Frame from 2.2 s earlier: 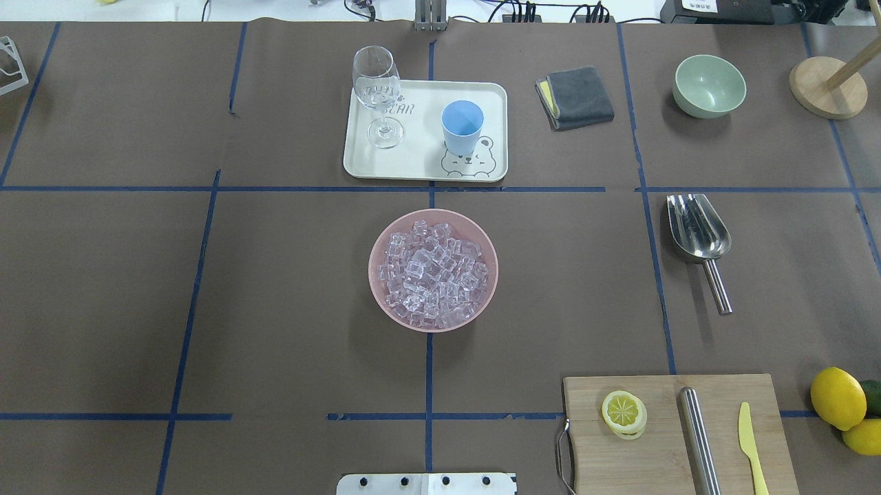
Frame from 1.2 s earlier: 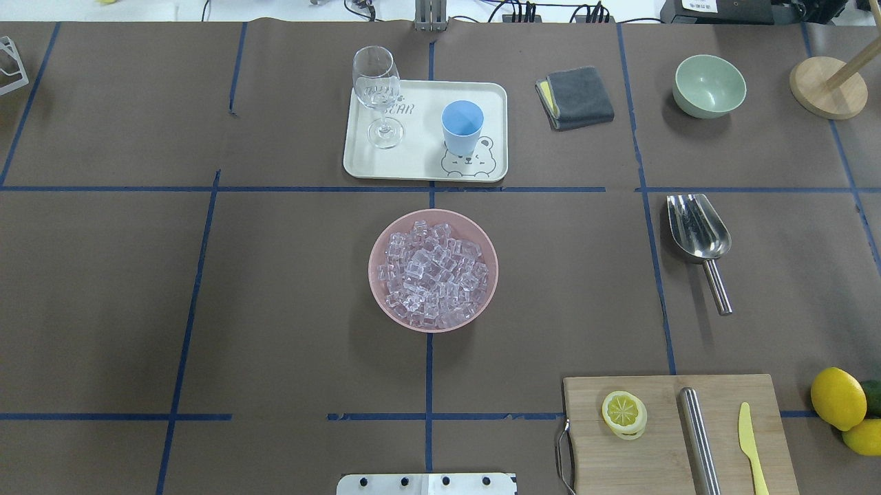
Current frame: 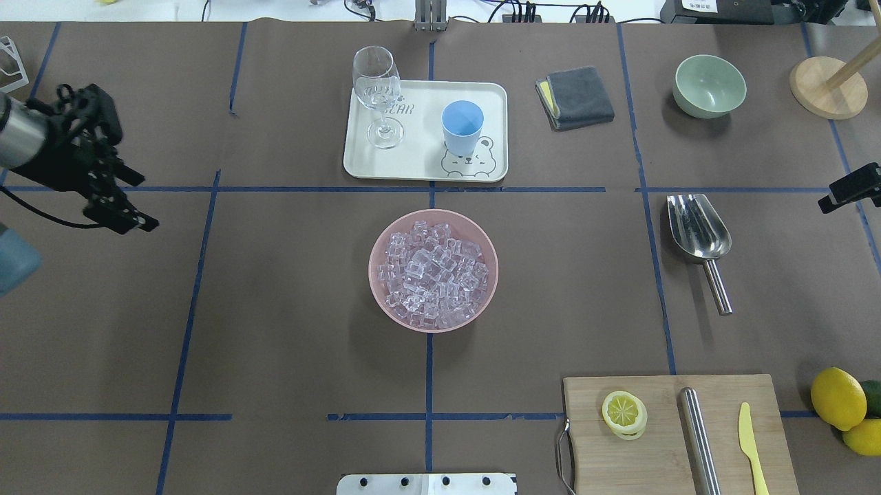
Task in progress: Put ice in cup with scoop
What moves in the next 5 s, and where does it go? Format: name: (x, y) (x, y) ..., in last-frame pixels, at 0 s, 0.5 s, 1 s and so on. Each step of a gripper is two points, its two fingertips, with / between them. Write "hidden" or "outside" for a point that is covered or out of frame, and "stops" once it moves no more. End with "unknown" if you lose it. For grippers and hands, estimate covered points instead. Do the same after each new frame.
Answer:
metal scoop: (701, 242) (701, 242) (701, 242) (701, 242) (701, 242) (701, 242) (703, 237) (707, 227) (712, 217) (656, 224) (603, 218)
robot's left gripper: (142, 186)/(154, 227) (274, 222)/(276, 269) (330, 255)/(329, 303) (334, 255)/(333, 304) (334, 245)/(335, 294) stops
robot's right gripper: (822, 208)/(870, 202) (789, 223)/(837, 217) (754, 247)/(805, 244) (715, 273)/(770, 272) (697, 287)/(752, 290) (690, 298)/(743, 302) (687, 298)/(735, 301) (705, 298)/(719, 299) (718, 279)/(730, 278) (692, 282)/(703, 275) (674, 270)/(681, 259)

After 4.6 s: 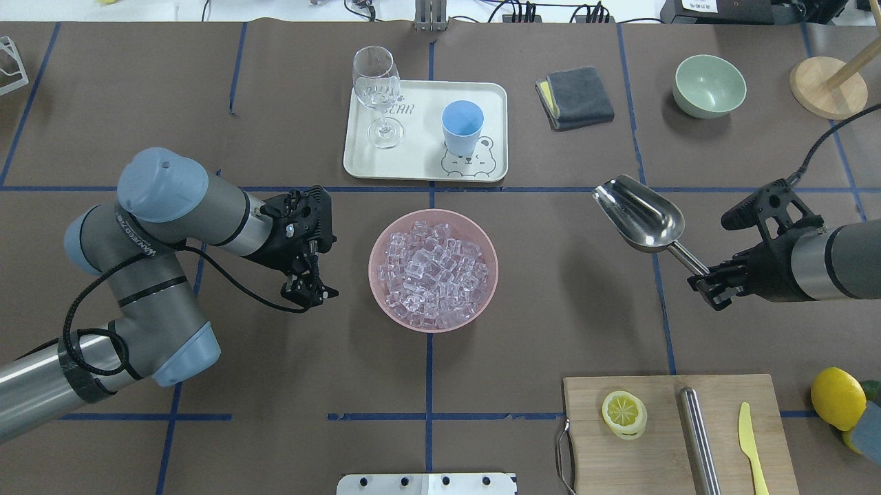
metal scoop: (650, 226) (598, 218) (545, 210) (536, 233) (530, 248) (520, 256) (505, 267) (496, 280) (488, 286) (482, 291) (484, 292)
robot's left gripper: (335, 243)/(336, 293) (333, 244)/(334, 294) (332, 245)/(333, 294) (338, 247)/(338, 297) (341, 252)/(341, 301) (343, 253)/(344, 301) (349, 251)/(352, 299) (354, 251)/(356, 299) stops
robot's right gripper: (691, 283)/(701, 275) (671, 267)/(677, 255) (616, 236)/(620, 222) (609, 252)/(613, 237) (601, 261)/(605, 246) (591, 266)/(594, 251) (571, 273)/(574, 258) (562, 281)/(565, 265) (550, 291)/(552, 275) (547, 296)/(550, 280) (568, 293)/(570, 277)

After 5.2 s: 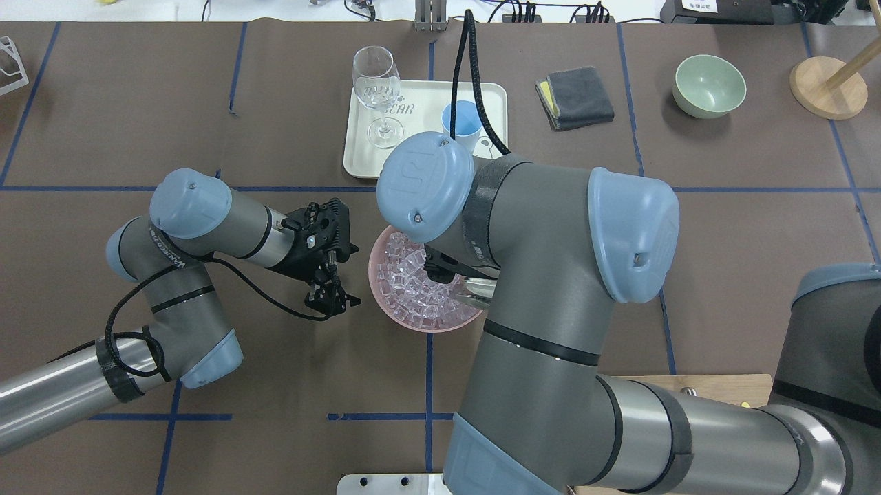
metal scoop: (487, 292) (477, 292) (472, 292) (468, 293) (456, 293) (453, 292) (457, 291) (461, 286) (457, 276) (456, 265) (473, 224)
robot's right gripper: (569, 293)/(571, 277) (556, 289)/(559, 274) (546, 288)/(548, 273) (547, 292)/(550, 277) (545, 299)/(547, 285) (543, 304)/(545, 290) (547, 305)/(548, 292) (551, 307)/(553, 294) (543, 305)/(546, 292) (539, 301)/(541, 288) (553, 273)/(558, 261)

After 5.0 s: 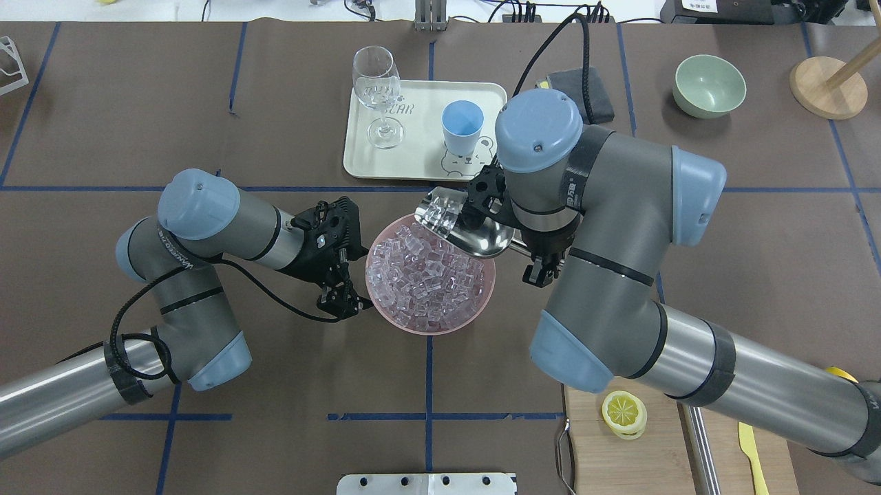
metal scoop: (472, 227) (482, 182) (491, 136) (498, 102) hidden hidden hidden hidden hidden hidden hidden
robot's left gripper: (368, 256)/(372, 304) (363, 255)/(367, 303) (361, 255)/(365, 303) (358, 256)/(362, 304) (357, 257)/(361, 304) (357, 258)/(361, 305) (357, 259)/(361, 306) (356, 258)/(360, 305) (354, 252)/(359, 299) (313, 206)/(321, 253) (245, 151)/(264, 197)
robot's right gripper: (551, 275)/(556, 263) (569, 237)/(579, 228) (553, 194)/(564, 187) (545, 179)/(556, 172) (544, 165)/(555, 156) (557, 160)/(566, 151) (572, 153)/(580, 143) (574, 153)/(581, 142) (576, 148)/(583, 137) (578, 143)/(586, 132) (613, 149)/(623, 138)

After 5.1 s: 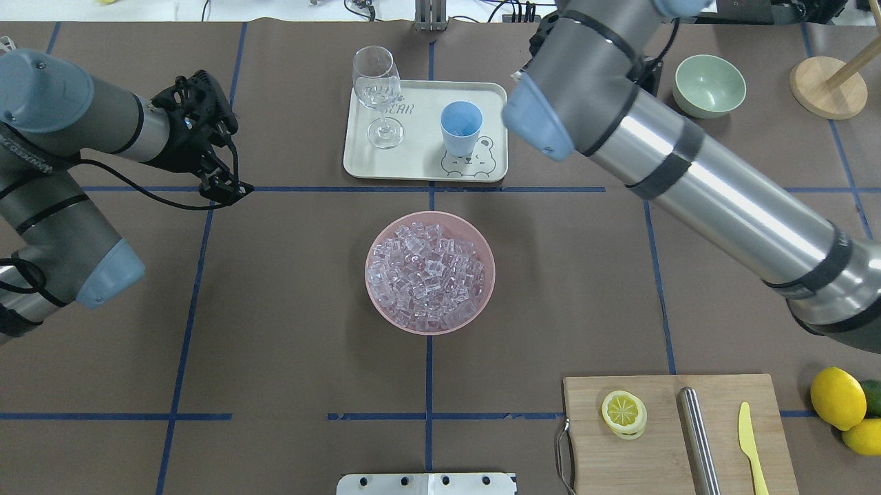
metal scoop: hidden (634, 89) (699, 130) (690, 184) (686, 223) (685, 229) stops
robot's left gripper: (230, 146)/(251, 191) (155, 139)/(183, 182) (41, 117)/(85, 157) outside/(10, 152) outside outside outside outside outside outside outside
robot's right gripper: (626, 150)/(636, 140) (675, 167)/(689, 161) (719, 216)/(733, 213) (710, 272)/(724, 270) (692, 295)/(705, 294) (690, 297)/(702, 297) (684, 299)/(713, 298) (725, 244)/(783, 246) (835, 175)/outside outside outside

